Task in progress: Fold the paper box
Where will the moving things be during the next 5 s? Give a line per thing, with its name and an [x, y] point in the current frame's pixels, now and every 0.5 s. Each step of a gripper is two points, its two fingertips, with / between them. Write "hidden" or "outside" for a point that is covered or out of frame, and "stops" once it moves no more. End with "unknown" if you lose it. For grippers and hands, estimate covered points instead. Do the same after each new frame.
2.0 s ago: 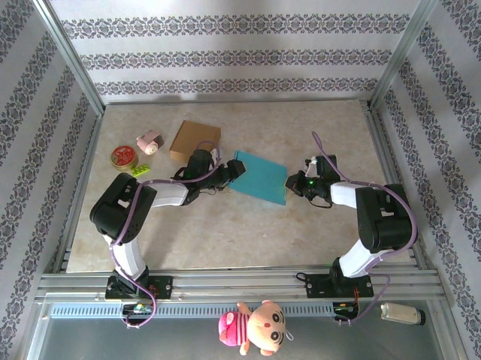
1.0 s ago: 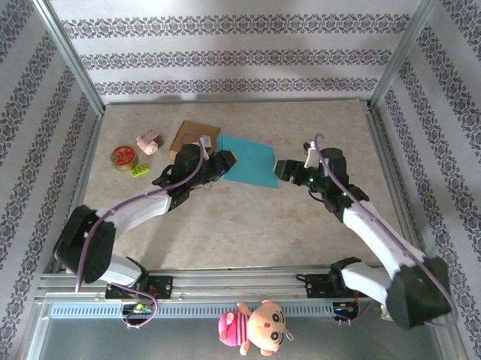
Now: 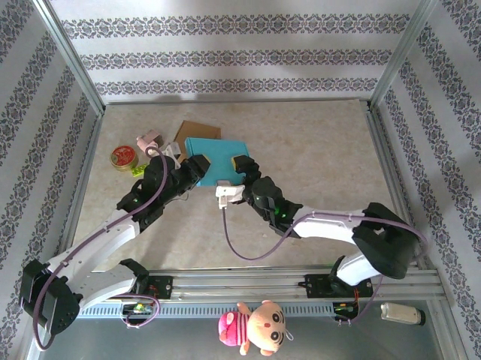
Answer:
turquoise paper box: [218, 162] [217, 159] [229, 170] [240, 182] [245, 189] [246, 195] stops
robot's left gripper: [205, 164]/[209, 160] [204, 164]/[206, 158] [195, 163]/[200, 150] [182, 165]/[204, 170] [185, 180]/[208, 193] [180, 181]/[205, 192] [185, 184]/[209, 192] [185, 185]/[209, 187] [187, 185]/[210, 187] [187, 185]/[210, 186] [192, 185]/[213, 186]
robot's right gripper: [228, 180]/[233, 159] [226, 165]/[229, 155] [232, 163]/[234, 157] [241, 174]/[243, 167] [251, 198]/[252, 190] [247, 201]/[247, 189] [262, 168]/[274, 158] [280, 187]/[291, 187] [278, 185]/[284, 185] [277, 187]/[281, 187] [278, 188]/[280, 188]

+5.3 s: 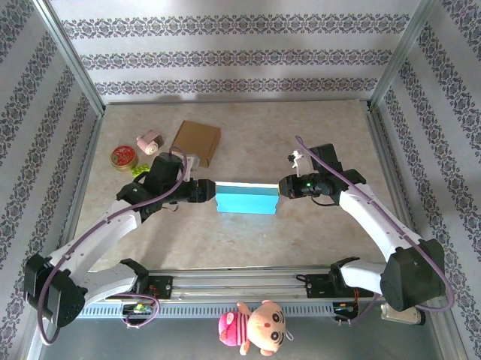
robot's left gripper: [200, 188]/[214, 189] [208, 186]/[215, 187] [213, 183]/[216, 184] [215, 183]/[216, 183] [214, 185]/[215, 185] stops

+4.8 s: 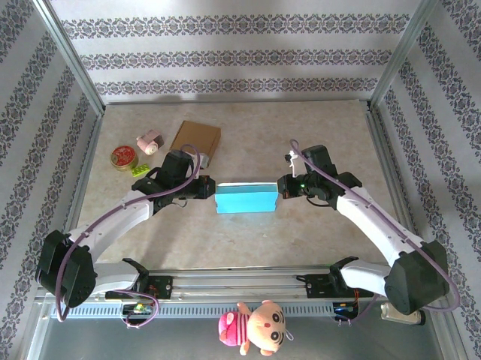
robot's left gripper: [215, 187]/[216, 187] [215, 188]/[216, 188] [216, 193]/[219, 193] [206, 193]/[214, 194] [202, 191]/[214, 186] [210, 187]/[218, 183] [213, 189]/[217, 187] [213, 191]/[216, 190] [209, 197]/[216, 193] [208, 197]/[219, 191] [213, 201]/[219, 197]

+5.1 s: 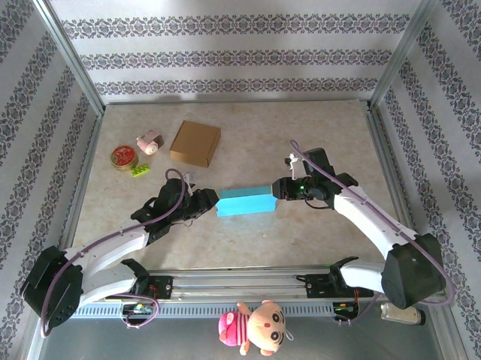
turquoise paper box: [246, 201] [246, 202] [249, 211] [248, 215] [246, 218] [246, 218] [255, 191] [260, 159] [261, 147] stops
robot's left gripper: [215, 201]/[219, 198] [213, 199]/[223, 194] [220, 211]/[226, 209] [212, 224]/[223, 220] [207, 226]/[223, 221] [216, 217]/[234, 213] [231, 193]/[242, 191] [235, 152]/[244, 149] [234, 148]/[249, 143] [219, 138]/[243, 134] [169, 171]/[196, 171]
robot's right gripper: [273, 191]/[281, 191] [273, 187]/[283, 188] [278, 202]/[284, 201] [280, 227]/[291, 226] [286, 218]/[304, 220] [265, 223]/[277, 226] [276, 202]/[283, 205] [278, 157]/[284, 160] [274, 146]/[286, 152] [287, 141]/[309, 148] [315, 172]/[343, 175]

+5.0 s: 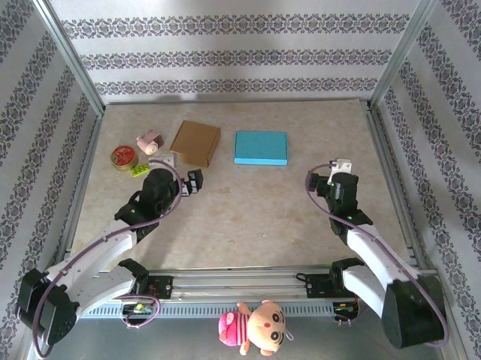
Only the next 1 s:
robot's left gripper: [170, 171]/[197, 170] [141, 182]/[170, 183] [142, 171]/[166, 171]
robot's right gripper: [315, 172]/[343, 175] [313, 167]/[338, 168] [314, 162]/[340, 164]

